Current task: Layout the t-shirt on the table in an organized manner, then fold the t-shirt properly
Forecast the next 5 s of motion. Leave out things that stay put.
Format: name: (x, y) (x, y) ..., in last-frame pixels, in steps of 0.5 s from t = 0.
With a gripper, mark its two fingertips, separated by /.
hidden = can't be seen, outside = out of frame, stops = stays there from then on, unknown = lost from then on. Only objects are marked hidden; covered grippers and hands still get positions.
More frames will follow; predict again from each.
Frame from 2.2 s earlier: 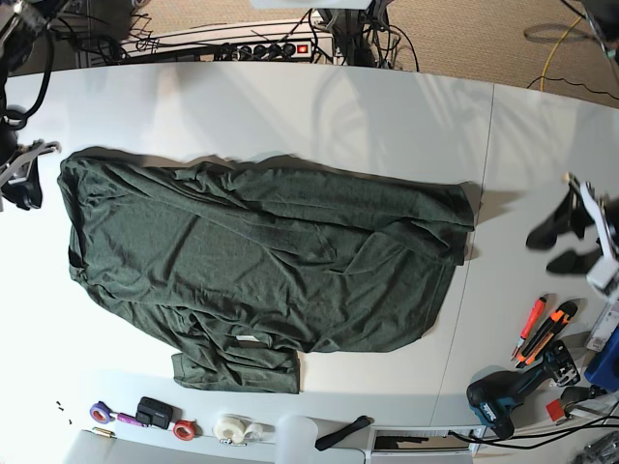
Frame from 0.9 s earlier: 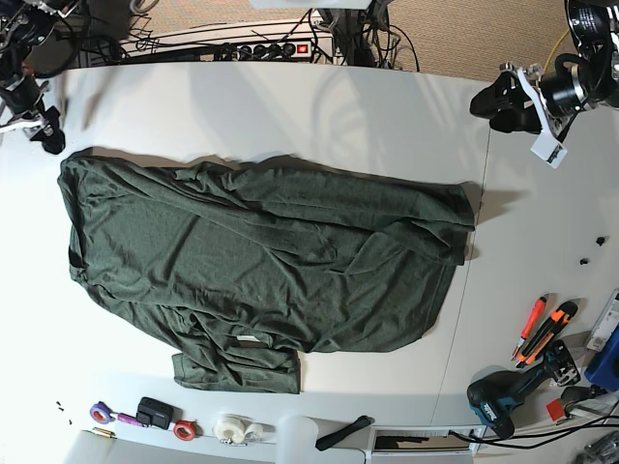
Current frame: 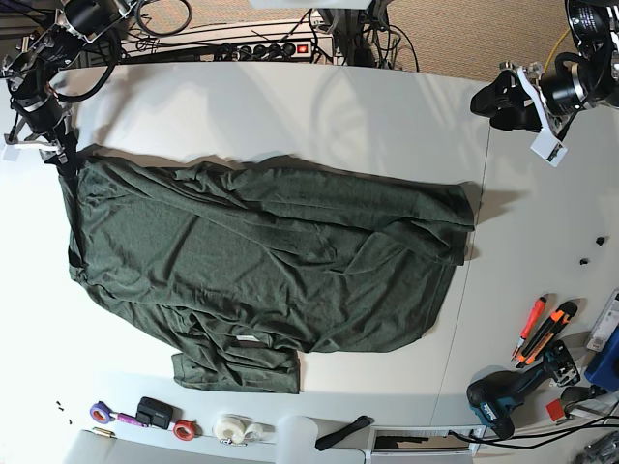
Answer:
dark green t-shirt: (263, 259) (263, 259) (263, 259) (263, 259) (263, 248) (262, 234) (261, 221) (263, 209) (264, 217) (263, 231) (262, 225)
robot's left gripper: (493, 126)/(476, 113) (513, 162)/(491, 153) (486, 198)/(463, 193) (460, 204)/(442, 200) (457, 186)/(456, 186) (471, 147)/(470, 147) (468, 105)/(467, 105) (503, 115)/(502, 115) (503, 122)/(502, 122) (512, 175)/(511, 174) (478, 174)/(477, 173)
robot's right gripper: (81, 171)/(75, 158) (83, 160)/(82, 159) (85, 159)/(84, 158) (87, 159)/(86, 158) (62, 157)/(61, 156) (42, 149)/(41, 148) (42, 128)/(41, 128) (41, 113)/(40, 112) (45, 129)/(44, 129) (36, 167)/(35, 166) (50, 161)/(49, 161)

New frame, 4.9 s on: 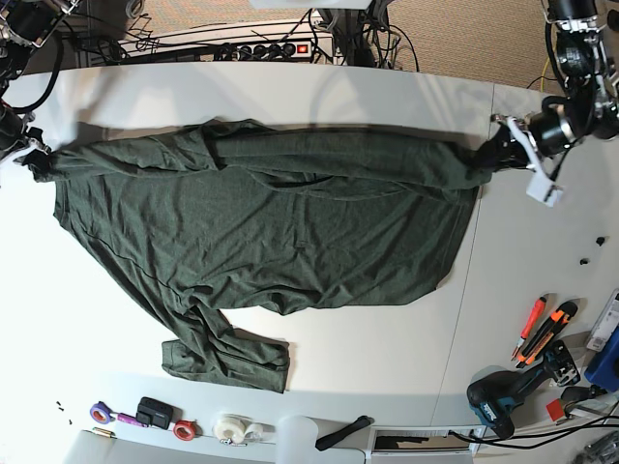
robot's left gripper: (481, 170)/(479, 170) (488, 185)/(473, 177) (491, 193)/(471, 183) (495, 215)/(474, 205) (493, 281)/(471, 277) (473, 289)/(455, 290) (425, 289)/(406, 290) (429, 294)/(427, 294) (437, 296)/(435, 296) (435, 296)/(433, 296) (416, 296)/(414, 296)
robot's right gripper: (53, 163)/(52, 162) (53, 164)/(41, 159) (49, 179)/(36, 174) (41, 193)/(26, 187) (51, 260)/(33, 256) (85, 283)/(67, 277) (120, 283)/(103, 276) (107, 297)/(88, 292) (116, 272)/(94, 268) (145, 279)/(123, 275) (163, 282)/(143, 277)

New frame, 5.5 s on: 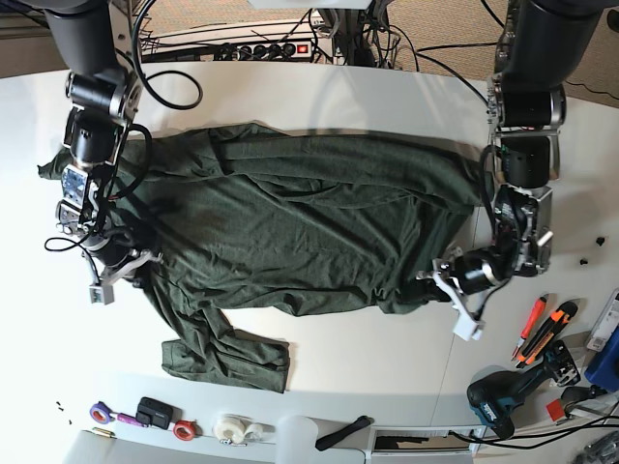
dark green t-shirt: (266, 229) (262, 222) (258, 214) (254, 207) (254, 208) (254, 208) (254, 208) (254, 208) (255, 208) (256, 205) (259, 195)
robot's left gripper: (410, 303)/(408, 302) (448, 301)/(447, 301) (449, 257)/(448, 256) (461, 233)/(460, 232) (469, 225)/(458, 220) (495, 265)/(484, 260) stops
robot's right gripper: (155, 275)/(154, 275) (141, 250)/(140, 250) (101, 235)/(100, 235) (99, 197)/(98, 197) (104, 205)/(91, 203) (90, 308)/(74, 305) (187, 319)/(167, 316) (181, 307)/(160, 302) (185, 301)/(165, 295) (212, 289)/(211, 289) (203, 251)/(201, 251)

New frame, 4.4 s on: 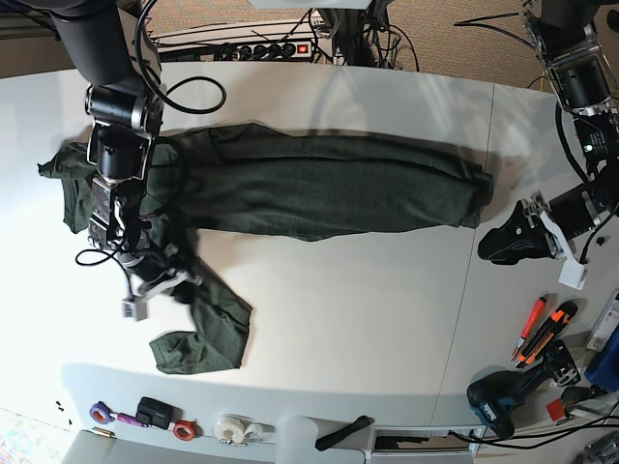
dark green t-shirt: (255, 207) (259, 197) (259, 194) (262, 193) (262, 193) (262, 193) (265, 191) (271, 187) stops
robot's left gripper: (496, 264)/(485, 259) (496, 260)/(485, 256) (474, 260)/(463, 256) (462, 259)/(452, 255) (464, 264)/(454, 260) (464, 263)/(454, 260) (463, 264)/(454, 260) (463, 263)/(454, 260) (463, 264)/(454, 260) (470, 265)/(460, 261) (521, 236)/(501, 237)
robot's right gripper: (196, 293)/(195, 292) (200, 263)/(199, 263) (223, 215)/(221, 216) (273, 203)/(271, 204) (287, 175)/(265, 190) (197, 284)/(175, 278) (237, 295)/(235, 295) (324, 279)/(323, 280) (433, 223)/(431, 225) (445, 195)/(431, 218) (256, 293)/(229, 297)

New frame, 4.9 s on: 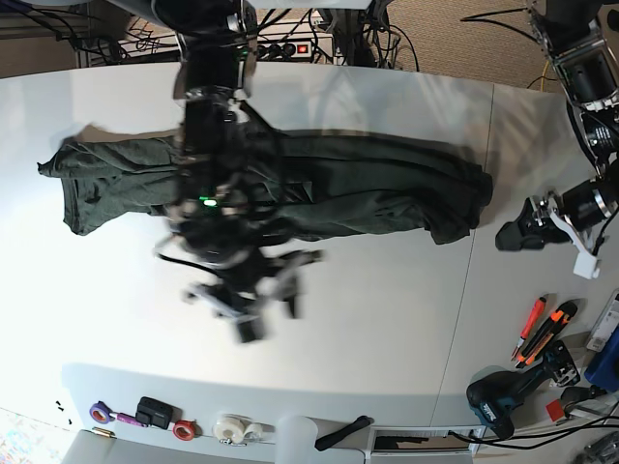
dark green t-shirt: (273, 184) (271, 184) (264, 185) (257, 189) (236, 193) (229, 188) (226, 185) (224, 183) (219, 178) (215, 174) (214, 173)
robot's left gripper: (523, 251)/(503, 252) (496, 205)/(477, 209) (444, 211)/(424, 213) (412, 237)/(410, 236) (285, 214)/(283, 211) (253, 210)/(235, 187) (393, 284)/(364, 276) (343, 267)/(342, 266) (233, 265)/(232, 264) (189, 187)/(179, 166) (240, 255)/(219, 232)
robot's right gripper: (302, 302)/(275, 311) (122, 232)/(99, 227) (95, 228)/(75, 221) (87, 221)/(67, 214) (58, 209)/(38, 200) (43, 193)/(23, 183) (44, 195)/(25, 185) (45, 194)/(25, 185) (45, 194)/(25, 185) (44, 197)/(24, 187) (7, 206)/outside

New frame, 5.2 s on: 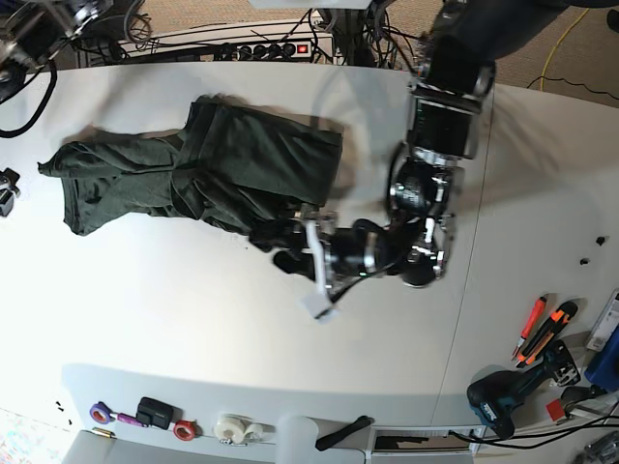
dark green t-shirt: (214, 173) (215, 173) (216, 173) (221, 174) (235, 181) (248, 175) (257, 171) stops
robot's left gripper: (270, 264)/(249, 243) (278, 264)/(257, 243) (278, 267)/(257, 246) (346, 247)/(334, 237) (358, 197)/(347, 188) (358, 197)/(346, 188) (358, 197)/(346, 188) (357, 198)/(346, 190) (382, 235)/(382, 235) (305, 157)/(304, 156) (309, 161)/(308, 160)
robot's right gripper: (12, 210)/outside (54, 191)/(47, 175) (101, 200)/(97, 186) (104, 204)/(104, 203) (159, 243)/(159, 243) (238, 190)/(237, 191) (300, 192)/(298, 193) (334, 205)/(315, 222) (203, 256)/(203, 256) (195, 261)/(195, 262) (217, 221)/(216, 221)

